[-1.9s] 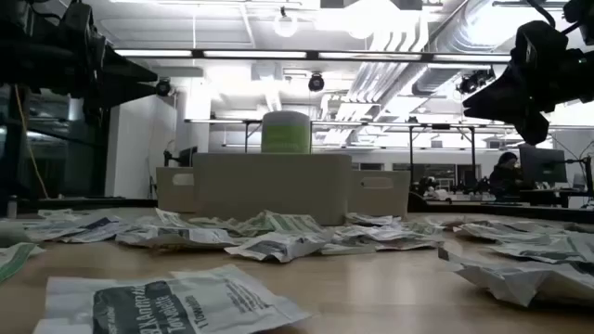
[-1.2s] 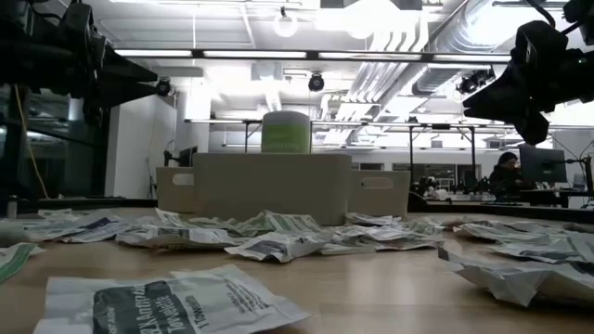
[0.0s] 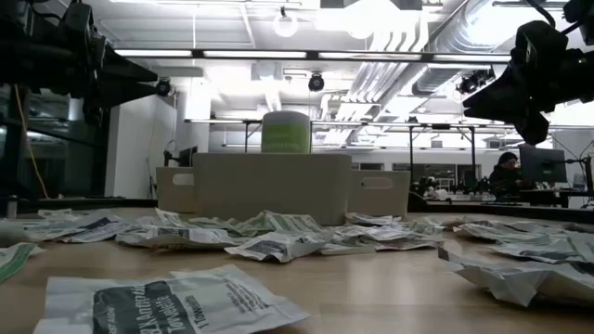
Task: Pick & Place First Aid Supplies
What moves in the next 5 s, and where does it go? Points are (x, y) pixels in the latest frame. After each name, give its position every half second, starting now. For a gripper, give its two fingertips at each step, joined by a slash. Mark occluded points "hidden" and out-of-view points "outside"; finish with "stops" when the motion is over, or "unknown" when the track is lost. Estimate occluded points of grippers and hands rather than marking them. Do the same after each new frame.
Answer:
robot's right gripper: (464, 106)/(465, 113) (464, 106)/(465, 113) (462, 101)/(463, 109) (457, 65)/(459, 74) (483, 84)/(488, 92) (551, 118)/(558, 124) (592, 145)/(588, 152) outside/(591, 183) outside outside outside

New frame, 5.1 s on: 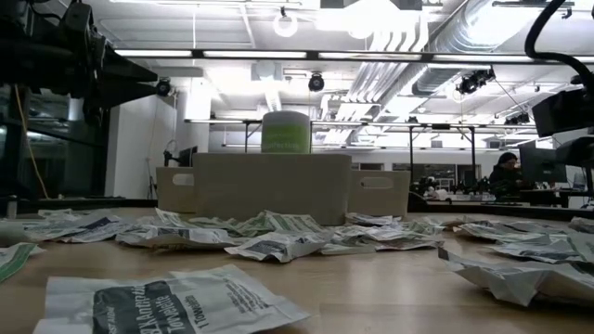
small white sachet: (585, 224) hidden (572, 142) (457, 132) (366, 124) hidden hidden hidden hidden hidden hidden
robot's right gripper: outside outside outside (431, 103)/(431, 103) (354, 125)/(354, 125) (305, 146)/(305, 146) (306, 162)/(310, 164) (347, 125)/(353, 129) (390, 138)/(397, 148) (396, 181)/(415, 199) (382, 181)/(402, 205)

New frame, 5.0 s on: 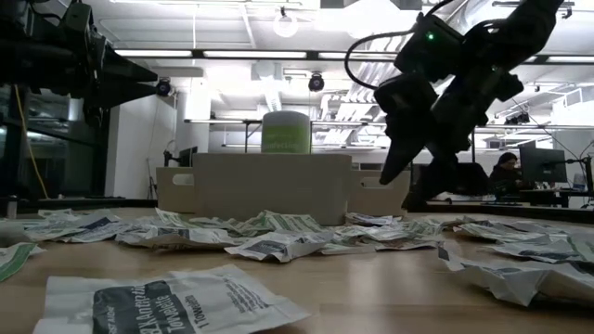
blue and white towelette packet: (369, 220) (369, 219) (368, 219) (368, 219) (368, 216) (364, 219) (360, 220) (360, 213) (368, 143) (339, 119) (313, 110)
robot's right gripper: (382, 181)/(402, 205) (376, 192)/(396, 215) (371, 185)/(390, 210) (373, 189)/(392, 212) (370, 198)/(390, 222) (379, 204)/(389, 218) (386, 211)/(388, 214) (387, 192)/(387, 192) (391, 121)/(391, 121) (359, 74)/(359, 74) (328, 98)/(328, 98)

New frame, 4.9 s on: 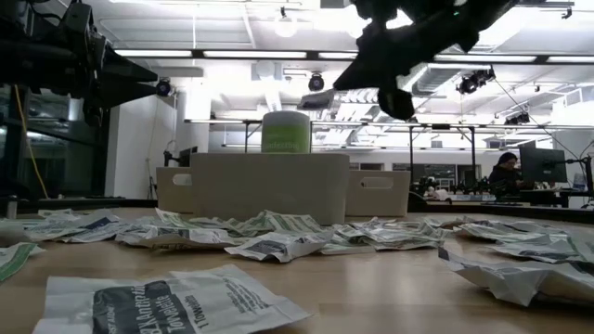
blue and white towelette packet: (316, 100) (301, 148) hidden hidden hidden hidden hidden hidden hidden hidden hidden
robot's right gripper: (334, 87)/(334, 87) (313, 137)/(313, 137) (312, 150)/(314, 153) (322, 128)/(333, 144) (391, 154)/(404, 171) (400, 179)/(419, 198) (387, 198)/(412, 218) (372, 210)/(397, 229) (393, 227)/(394, 228) (392, 211)/(392, 211) (392, 170)/(392, 170)

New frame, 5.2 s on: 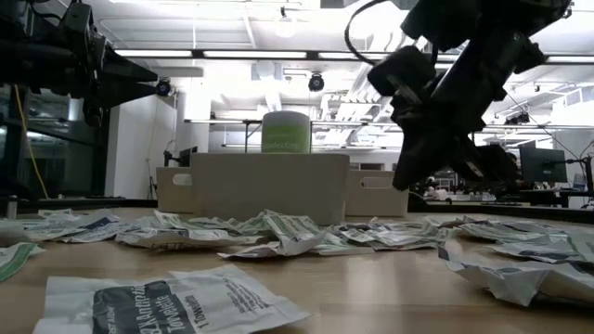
crumpled white wipe packet: (366, 226) (366, 226) (365, 226) (365, 223) (370, 209) (373, 199) (376, 188) (378, 180) hidden hidden hidden
robot's right gripper: (396, 185)/(398, 186) (383, 205)/(410, 225) (375, 213)/(394, 228) (385, 223)/(386, 223) (393, 188)/(393, 188) (396, 129)/(396, 129) (397, 144)/(397, 144) (383, 170)/(386, 171) (377, 145)/(390, 155) (403, 151)/(419, 163) (453, 175)/(467, 182)

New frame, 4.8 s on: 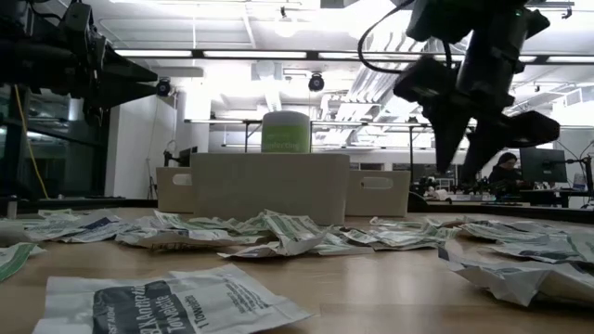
small white wipe packet: (481, 222) (481, 222) (482, 222) (482, 223) (482, 200) (428, 154) (393, 139) (381, 161) (379, 174) hidden hidden
robot's right gripper: (443, 172)/(463, 181) (468, 181)/(470, 186) (478, 213)/(474, 213) (479, 232)/(477, 232) (478, 206)/(478, 206) (421, 148)/(421, 149) (388, 131)/(388, 131) (377, 160)/(377, 160) (376, 169)/(378, 171) (369, 157)/(380, 164) (435, 144)/(446, 149)

